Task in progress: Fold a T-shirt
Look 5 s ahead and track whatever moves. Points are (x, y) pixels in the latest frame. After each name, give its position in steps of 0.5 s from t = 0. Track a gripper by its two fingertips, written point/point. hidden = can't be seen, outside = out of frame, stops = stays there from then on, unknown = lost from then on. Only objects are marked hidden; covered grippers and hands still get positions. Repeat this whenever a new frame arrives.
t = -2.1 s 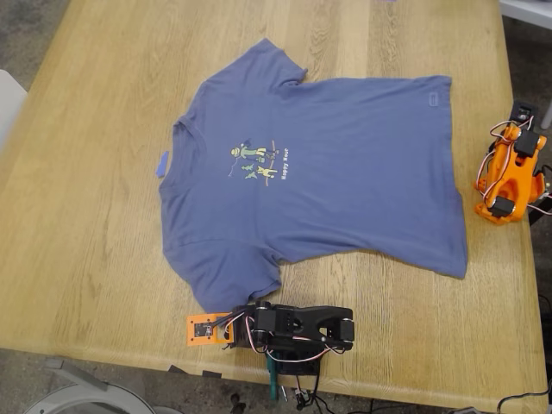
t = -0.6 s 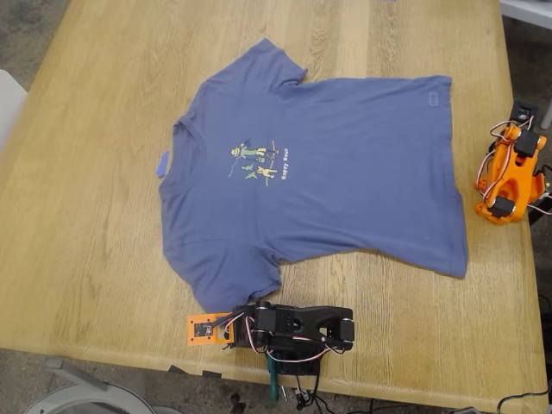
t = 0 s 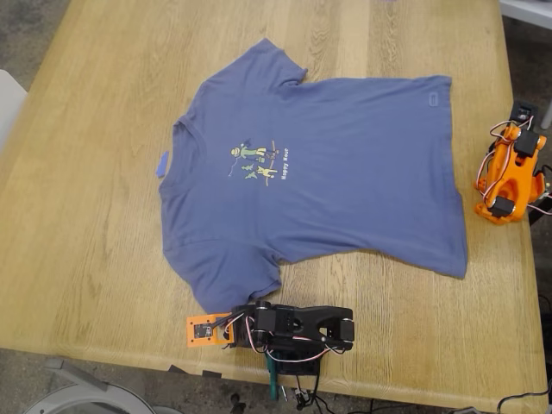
left gripper: (228, 346)/(231, 336) (216, 339)/(219, 327) (201, 323)/(208, 304) (194, 335)/(206, 286) (191, 341)/(205, 275) (186, 339)/(201, 266) (157, 295)/(177, 239) (185, 263)/(208, 227) (197, 265)/(223, 230) (188, 255)/(213, 222) (172, 235)/(197, 204)
right gripper: (505, 136)/(511, 133) (504, 132)/(511, 129) (493, 116)/(503, 114) (467, 94)/(488, 89) (452, 104)/(475, 94) (446, 126)/(460, 107) (411, 148)/(414, 124) (385, 175)/(382, 150) (362, 183)/(358, 158) (346, 191)/(343, 166) (335, 203)/(332, 178)

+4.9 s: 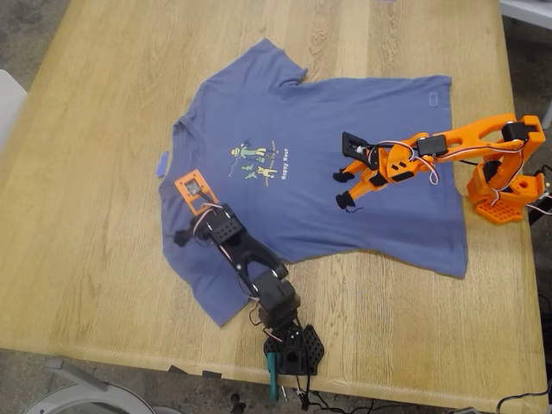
left gripper: (175, 239)/(200, 208) (162, 219)/(189, 191) (160, 209)/(187, 183) (157, 214)/(183, 189) (159, 213)/(184, 189) (166, 205)/(184, 186) (169, 200)/(181, 187) (171, 197)/(178, 189) (172, 196)/(178, 189) (172, 196)/(178, 189) (181, 192)/(187, 185)
right gripper: (337, 202)/(334, 177) (329, 208)/(325, 183) (322, 214)/(319, 189) (325, 216)/(322, 192) (335, 211)/(334, 189) (332, 208)/(333, 187) (330, 211)/(331, 190) (329, 214)/(330, 195) (323, 216)/(325, 198) (318, 220)/(319, 202) (318, 219)/(318, 205)

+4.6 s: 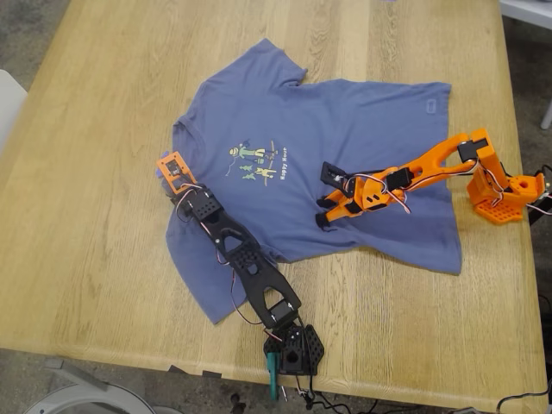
blue T-shirt: (304, 177) (306, 176) (308, 176) (314, 172) (317, 165) (321, 156) (333, 152) (345, 149) (357, 145) (358, 143) (359, 141)
left gripper: (172, 196)/(178, 189) (183, 191)/(189, 184) (195, 185)/(201, 179) (218, 173)/(225, 167) (245, 157)/(254, 152) (259, 149)/(267, 145) (303, 153)/(312, 151) (348, 156)/(356, 157) (392, 160)/(400, 163) (397, 170)/(405, 174) (402, 180)/(409, 185)
right gripper: (317, 221)/(317, 203) (319, 218)/(318, 206) (321, 216)/(319, 209) (326, 202)/(325, 195) (317, 177)/(317, 171) (320, 150)/(321, 143) (332, 137)/(333, 130) (344, 123)/(345, 117) (355, 110)/(357, 103) (362, 106)/(364, 100) (369, 102)/(371, 97)

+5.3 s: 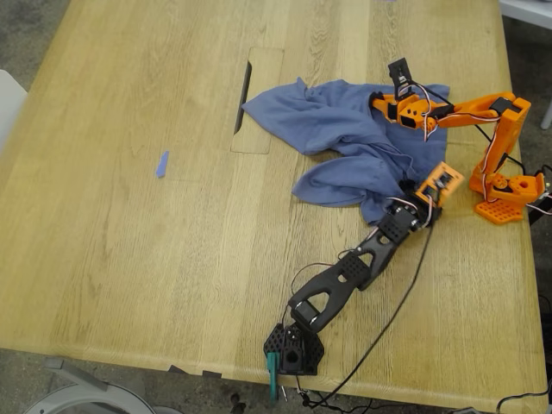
blue T-shirt: (361, 141) (361, 141) (361, 141) (360, 141) (359, 140) (352, 137) (342, 134) (338, 129) (345, 125) (359, 121) (374, 118)
left gripper: (405, 184)/(414, 190) (399, 176)/(408, 182) (409, 173)/(417, 178) (397, 171)/(405, 176) (390, 173)/(398, 177) (376, 169)/(384, 173) (355, 159)/(362, 163) (339, 146)/(347, 150) (333, 129)/(343, 133) (337, 111)/(348, 116) (345, 94)/(358, 101)
right gripper: (370, 102)/(373, 97) (371, 101)/(373, 96) (372, 102)/(374, 96) (372, 102)/(374, 96) (370, 103)/(373, 98) (368, 102)/(370, 97) (365, 101)/(368, 95) (364, 90)/(368, 83) (371, 73)/(375, 66) (392, 54)/(397, 47) (421, 33)/(426, 26)

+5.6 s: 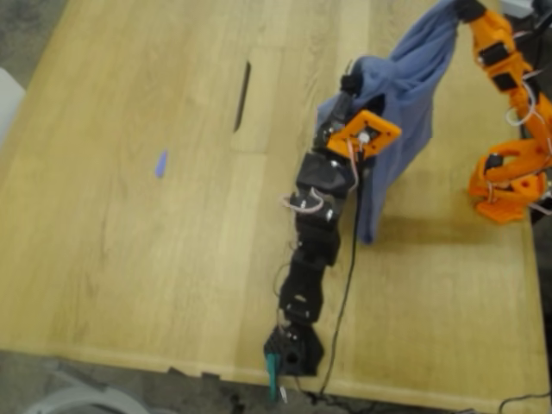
blue T-shirt: (392, 114) (412, 130) (445, 149) (465, 178) (459, 195) (442, 212) (425, 217) (417, 223) (402, 232) (386, 233) (372, 225)
left gripper: (354, 73)/(369, 83) (376, 91)/(390, 101) (427, 116)/(440, 132) (463, 152)/(473, 170) (471, 171)/(477, 189) (446, 176)/(454, 190) (421, 176)/(431, 190) (408, 181)/(418, 192) (375, 196)/(384, 203) (346, 198)/(355, 202) (315, 184)/(325, 186)
right gripper: (455, 8)/(461, 2) (484, 17)/(491, 9) (508, 32)/(513, 23) (515, 65)/(519, 55) (509, 77)/(508, 65) (500, 99)/(496, 89) (493, 119)/(490, 110) (479, 134)/(476, 125) (447, 152)/(444, 143) (401, 152)/(399, 144) (367, 135)/(367, 127)

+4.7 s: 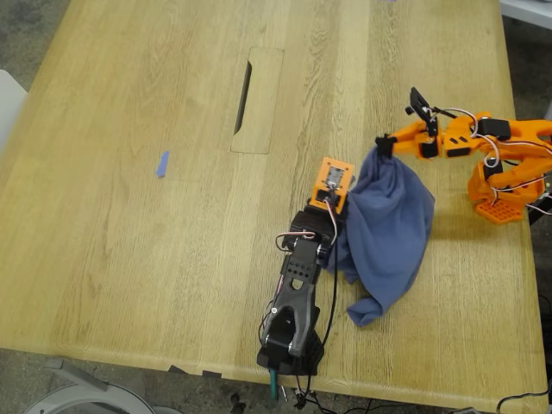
blue T-shirt: (379, 230) (367, 222) (354, 213) (339, 198) (325, 184) (315, 183) stops
left gripper: (336, 194)/(345, 198) (302, 178)/(312, 179) (273, 168)/(284, 166) (251, 157)/(262, 155) (237, 144)/(248, 142) (223, 142)/(237, 139) (220, 142)/(236, 138) (216, 145)/(235, 139) (214, 153)/(237, 143) (218, 152)/(244, 140) (232, 149)/(257, 140)
right gripper: (379, 148)/(378, 141) (359, 126)/(360, 118) (339, 116)/(342, 108) (324, 102)/(327, 94) (319, 88)/(324, 80) (322, 72)/(328, 63) (311, 85)/(318, 75) (305, 97)/(312, 87) (317, 98)/(325, 95) (312, 88)/(330, 92) (308, 94)/(326, 99)

